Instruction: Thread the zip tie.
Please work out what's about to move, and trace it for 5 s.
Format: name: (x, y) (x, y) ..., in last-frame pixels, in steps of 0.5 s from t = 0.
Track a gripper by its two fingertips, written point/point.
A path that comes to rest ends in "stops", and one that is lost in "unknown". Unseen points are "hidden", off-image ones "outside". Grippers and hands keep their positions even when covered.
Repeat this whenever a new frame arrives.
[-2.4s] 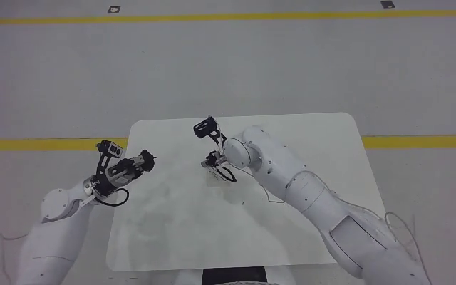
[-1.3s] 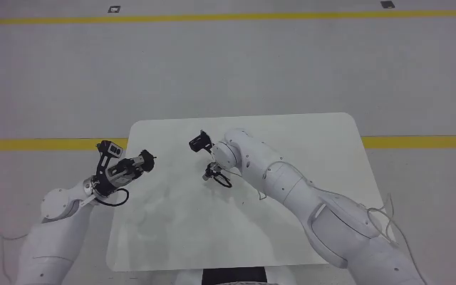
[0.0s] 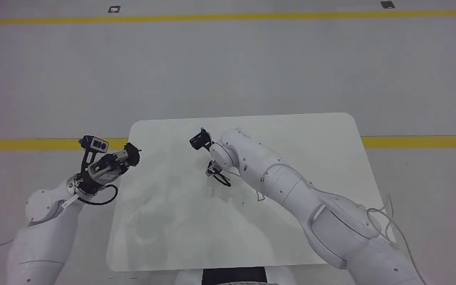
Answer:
robot's right gripper: (205, 176)/(232, 155) (217, 173)/(223, 167) (217, 175)/(222, 171) (219, 174)/(220, 173) (219, 175)/(221, 173) (218, 178)/(222, 173) (220, 174)/(220, 174) (221, 171)/(221, 171) (219, 176)/(223, 171) (220, 176)/(221, 175) (221, 172)/(221, 172)

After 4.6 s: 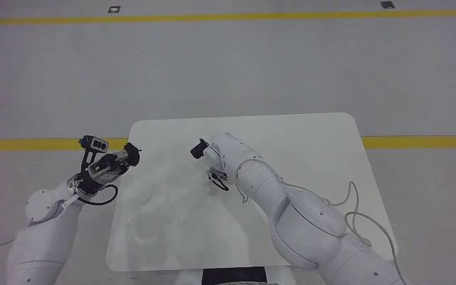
black zip tie: (214, 172) (214, 170) (213, 165) (210, 158) (209, 155) (207, 143) (203, 131) (202, 129) (189, 122) (183, 120) (179, 122)
black zip tie: (135, 152) (135, 152) (135, 152) (135, 152) (135, 152) (135, 152) (135, 152) (140, 151) (154, 144) (161, 141) (165, 141)
robot's left gripper: (138, 149)/(137, 149) (138, 149)/(137, 149) (138, 149)/(137, 149) (138, 149)/(137, 149) (138, 149)/(137, 149) (138, 149)/(137, 149) (138, 149)/(137, 149) (142, 148)/(142, 148) (159, 140)/(159, 140) (162, 139)/(161, 139) (169, 138)/(169, 138)
robot's right gripper: (221, 175)/(221, 175) (221, 171)/(221, 171) (216, 166)/(217, 165) (210, 158)/(210, 158) (207, 156)/(208, 156) (206, 144)/(206, 143) (202, 131)/(202, 131) (200, 129)/(200, 129) (189, 116)/(189, 116) (184, 119)/(184, 119) (175, 122)/(176, 122)

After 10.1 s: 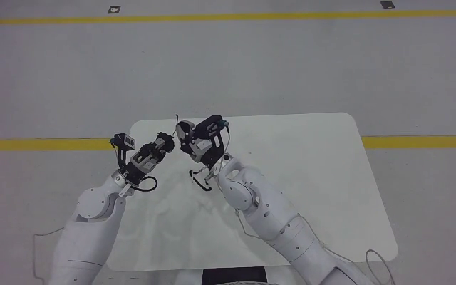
black zip tie: (176, 126) (179, 126) (179, 128) (176, 131) (176, 132) (175, 133) stops

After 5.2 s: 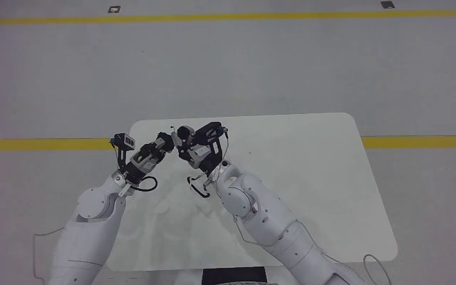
black zip tie: (173, 136) (163, 127) (157, 122) (153, 120) (149, 118) (149, 118) (149, 118) (148, 119) (152, 123) (168, 128) (174, 132)
black zip tie: (169, 139) (163, 134) (159, 131) (156, 130) stops
robot's left gripper: (171, 136)/(170, 136) (170, 133)/(169, 133) (162, 130)/(162, 130) (158, 128)/(157, 128) stops
robot's right gripper: (172, 133)/(176, 131) (176, 137)/(211, 119) (180, 137)/(218, 118) (173, 145)/(212, 116) (168, 147)/(207, 115) (161, 141)/(192, 112) (161, 133)/(176, 118) (158, 131)/(168, 120) (164, 126)/(164, 126) (178, 132)/(178, 131) (184, 136)/(184, 136)

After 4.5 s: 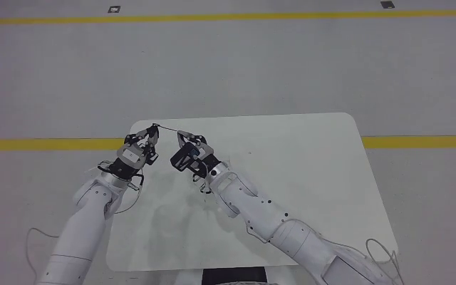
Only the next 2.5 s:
black zip tie: (168, 128) (174, 132) (161, 137) (162, 138) stops
robot's right gripper: (178, 132)/(178, 131) (184, 136)/(184, 136) (205, 135)/(237, 118) (206, 137)/(244, 116) (233, 115)/(258, 112) (239, 112)/(260, 112)

